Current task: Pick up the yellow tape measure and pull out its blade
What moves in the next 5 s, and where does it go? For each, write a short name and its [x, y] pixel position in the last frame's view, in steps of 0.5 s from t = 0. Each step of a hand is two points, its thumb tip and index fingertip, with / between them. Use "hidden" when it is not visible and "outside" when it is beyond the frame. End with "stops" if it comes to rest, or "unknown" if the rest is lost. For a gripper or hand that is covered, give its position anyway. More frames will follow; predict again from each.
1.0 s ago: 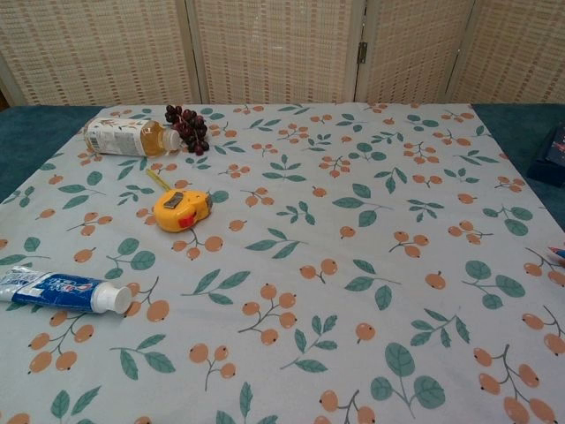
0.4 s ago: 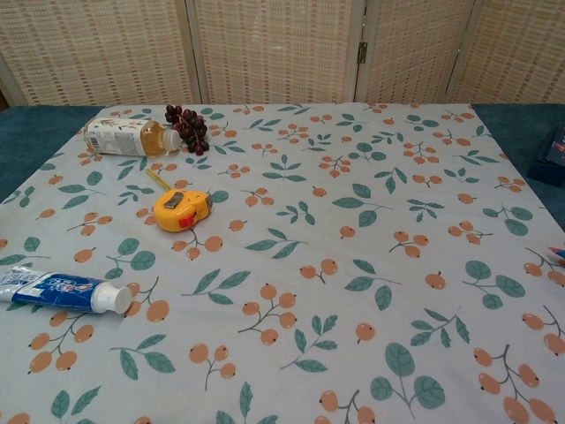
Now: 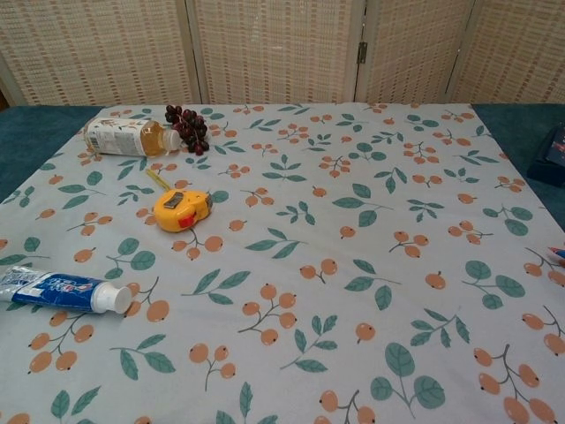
yellow tape measure: [181, 209] [181, 209] [181, 209] [181, 209] [183, 207] [184, 203] [192, 179] [232, 147] [271, 128] [301, 117] [310, 119]
left robot hand: outside [89, 196]/[132, 139] [149, 216]/[184, 174] [166, 222]/[192, 187] [170, 224]/[193, 188] [173, 221]/[193, 183] [181, 199]/[199, 158] [220, 172]/[240, 120] [257, 158]/[278, 100] [286, 149]/[307, 87] [296, 152]/[318, 89]
right robot hand: outside outside outside outside outside outside outside [537, 87]/[495, 46] [437, 90]/[410, 62] [371, 99]/[353, 79] [358, 108]/[345, 88]

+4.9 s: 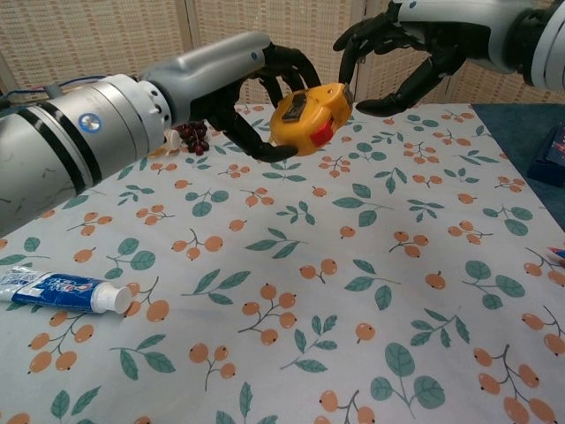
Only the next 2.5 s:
yellow tape measure: [310, 118] [309, 124] [315, 130] [313, 133] [282, 139] [222, 157]
left robot hand: [296, 151]/[318, 88] [295, 155]/[316, 94] [302, 161]/[324, 100] [300, 164]/[322, 103] [266, 170]/[287, 112] [201, 187]/[222, 134]
right robot hand: [358, 106]/[343, 86] [363, 117]/[352, 101] [360, 113]/[362, 101] [355, 115]/[358, 102] [381, 104]/[382, 90] [473, 74]/[475, 58]

